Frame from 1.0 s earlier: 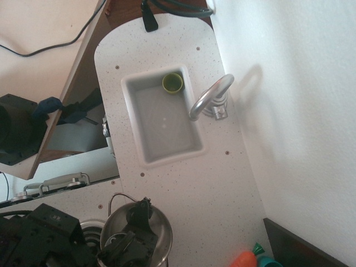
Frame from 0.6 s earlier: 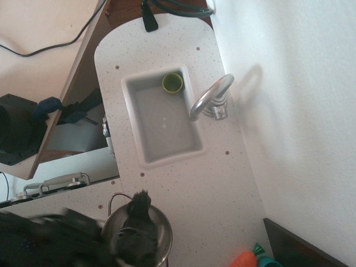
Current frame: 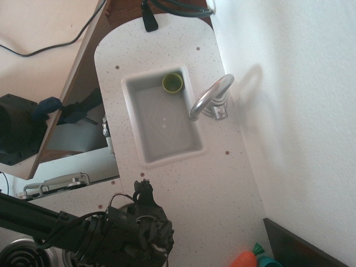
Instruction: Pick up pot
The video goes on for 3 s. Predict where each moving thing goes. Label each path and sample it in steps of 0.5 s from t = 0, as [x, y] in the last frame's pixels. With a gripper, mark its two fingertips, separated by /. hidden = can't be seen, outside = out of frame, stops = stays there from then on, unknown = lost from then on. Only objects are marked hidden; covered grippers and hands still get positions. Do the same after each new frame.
silver metal pot: [136, 236] [136, 237] [135, 237] [133, 240] [127, 248] [119, 258] [115, 264]
black robot gripper: [140, 189]/[140, 228] [141, 188]/[139, 219] [140, 200]/[139, 213] [139, 207]/[138, 212] [133, 223]/[132, 228] [127, 242]/[125, 247] [122, 253]/[120, 258]

